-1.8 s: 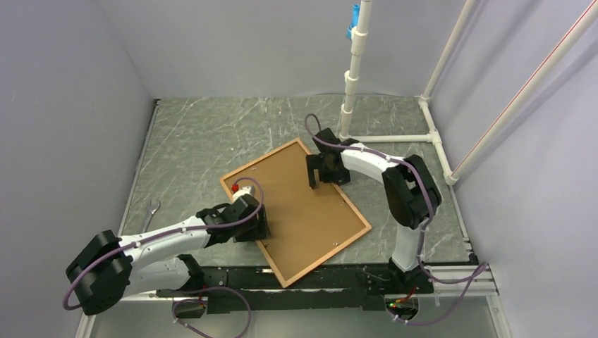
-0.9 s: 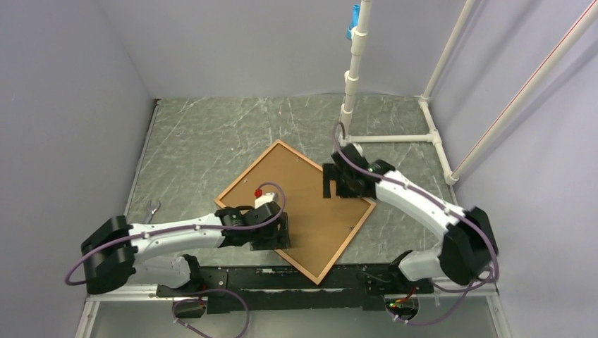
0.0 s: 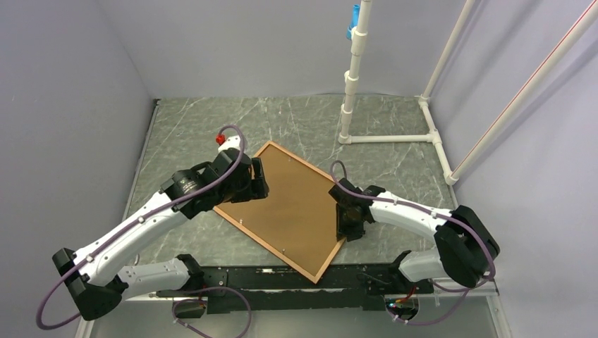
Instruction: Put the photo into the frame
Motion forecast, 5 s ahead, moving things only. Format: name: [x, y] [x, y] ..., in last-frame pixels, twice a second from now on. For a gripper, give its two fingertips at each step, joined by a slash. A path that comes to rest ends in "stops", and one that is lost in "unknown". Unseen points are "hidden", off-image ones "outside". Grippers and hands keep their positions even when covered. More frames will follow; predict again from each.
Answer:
wooden picture frame with landscape photo: [291, 204] [289, 214] [295, 211] [302, 208] [302, 209] [302, 209] [300, 209] [297, 208] [294, 208] stops
robot's left gripper: [242, 192]/[267, 188] [220, 210]/[242, 202] [222, 222]/[243, 214] [236, 225]/[256, 219] [234, 222]/[253, 217] [237, 217]/[247, 215] [234, 216]/[242, 215] [228, 219]/[247, 214] [223, 222]/[243, 215] stops
robot's right gripper: [339, 238]/[347, 239] [353, 220]/[355, 220] [351, 213]/[370, 216] [345, 203]/[367, 206] [342, 204]/[367, 207] [342, 206]/[367, 209] [343, 206]/[367, 209] [334, 206]/[359, 208] [332, 201]/[357, 203] [340, 194]/[360, 198] [351, 194]/[352, 194]

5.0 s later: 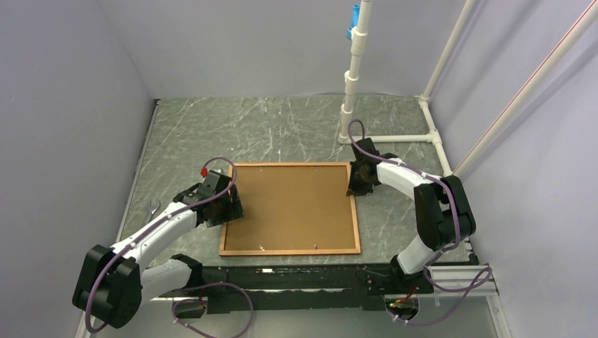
wooden picture frame with landscape photo: [291, 207] [291, 207] [291, 207] [291, 207] [290, 207] [285, 207] [280, 203] [273, 195] [270, 203] [264, 203] [261, 203]
robot's left gripper: [223, 221]/[242, 215] [223, 221]/[242, 215] [223, 221]/[242, 215] [223, 221]/[243, 215] [227, 206]/[253, 204] [260, 214]/[282, 226] [293, 222]/[312, 247] [291, 229]/[307, 255] [280, 225]/[293, 239] [273, 223]/[280, 232] [272, 221]/[281, 232]
robot's right gripper: [351, 194]/[352, 194] [342, 191]/[355, 194] [351, 193]/[352, 193] [343, 197]/[364, 201] [344, 218]/[363, 223] [335, 234]/[350, 236] [342, 231]/[344, 231] [341, 213]/[342, 213] [341, 215]/[343, 215] [327, 192]/[348, 194] [337, 180]/[355, 164]

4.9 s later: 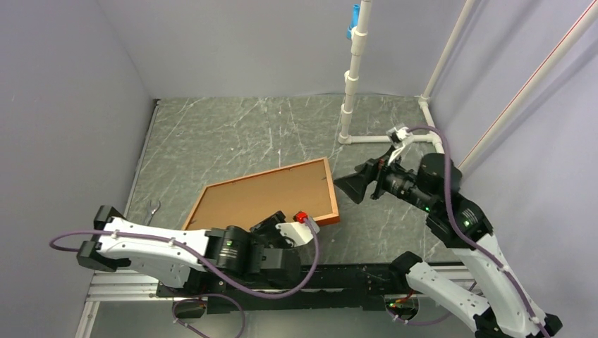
wooden picture frame with landscape photo: [262, 203] [260, 204] [259, 204] [259, 205] [256, 207] [251, 207] [246, 202] [254, 189] [265, 184] [272, 185] [272, 188]
robot's left gripper: [273, 220]/[281, 231] [271, 224]/[278, 235] [269, 223]/[276, 235] [270, 225]/[278, 237] [268, 220]/[277, 233] [272, 210]/[295, 238] [267, 192]/[295, 217] [249, 202]/[278, 216] [255, 219]/[283, 225] [239, 236]/[265, 235] [243, 238]/[269, 239]
robot's right gripper: [336, 180]/[355, 167] [335, 213]/[342, 175] [334, 240]/[333, 202] [323, 233]/[318, 206] [315, 224]/[314, 219] [315, 222]/[314, 215] [310, 209]/[309, 200] [311, 190]/[314, 185] [330, 189]/[334, 189] [332, 204]/[337, 207] [332, 206]/[351, 212]

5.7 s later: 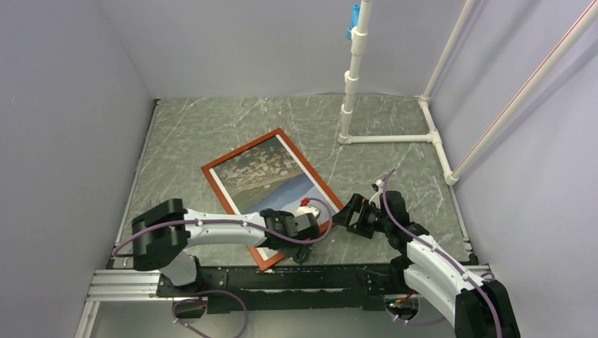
wooden picture frame with landscape photo: [273, 192] [272, 195] [266, 205] [266, 207] [266, 208] [273, 210] [290, 209] [292, 206] [293, 201] stops
robot's left gripper: [281, 244]/[303, 257] [297, 249]/[317, 264] [322, 231]/[344, 242] [283, 182]/[303, 183] [261, 183]/[284, 182] [240, 205]/[266, 202] [216, 223]/[241, 213] [226, 229]/[248, 219] [236, 238]/[259, 235] [244, 244]/[271, 243] [237, 238]/[265, 233]
robot's right gripper: [331, 219]/[347, 228] [321, 212]/[337, 222] [319, 194]/[338, 200] [314, 227]/[336, 226] [318, 228]/[327, 227] [335, 213]/[341, 214] [343, 203]/[363, 208] [335, 209]/[357, 214] [329, 190]/[353, 190] [328, 183]/[354, 183] [338, 202]/[363, 209]

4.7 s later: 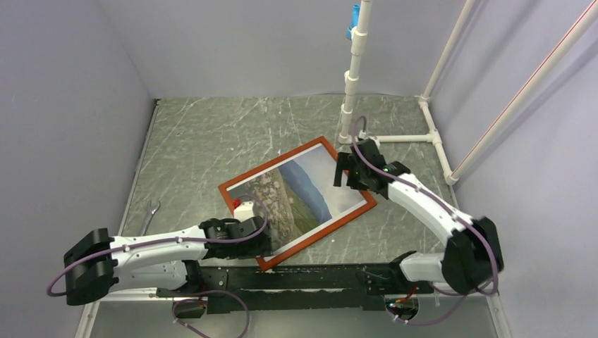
wooden picture frame with landscape photo: [297, 200] [297, 200] [293, 201] [277, 206] [273, 207] [273, 207] [273, 205] [278, 199] [291, 192] [298, 193] [301, 194]
robot's left gripper: [244, 252]/[271, 250] [237, 203]/[264, 194] [250, 196]/[276, 191] [248, 197]/[274, 192] [231, 207]/[257, 201] [204, 209]/[230, 200] [210, 214]/[234, 206] [221, 217]/[245, 212] [240, 224]/[265, 223] [249, 229]/[274, 229] [257, 211]/[280, 209]
robot's right gripper: [336, 181]/[362, 185] [329, 219]/[353, 226] [320, 224]/[332, 227] [323, 218]/[324, 218] [339, 212]/[340, 212] [316, 224]/[332, 228] [303, 221]/[319, 227] [309, 200]/[326, 207] [322, 188]/[338, 194] [328, 187]/[344, 193] [328, 191]/[348, 197]

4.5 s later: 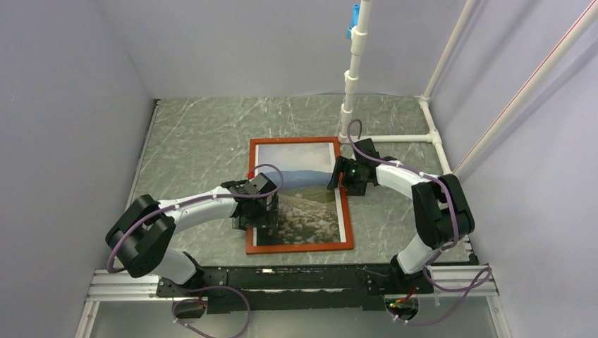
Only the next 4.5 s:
robot's left gripper: [249, 229]/[275, 229] [257, 207]/[280, 205] [241, 180]/[261, 180] [240, 183]/[261, 182] [236, 180]/[256, 176] [214, 188]/[235, 180] [178, 186]/[204, 178] [176, 179]/[203, 175] [174, 165]/[202, 162] [174, 168]/[202, 164]
robot's right gripper: [328, 188]/[345, 194] [328, 193]/[348, 199] [328, 201]/[348, 208] [337, 212]/[358, 219] [327, 218]/[348, 223] [353, 187]/[377, 195] [379, 182]/[406, 188] [383, 173]/[409, 180] [385, 176]/[410, 181] [386, 162]/[412, 168]

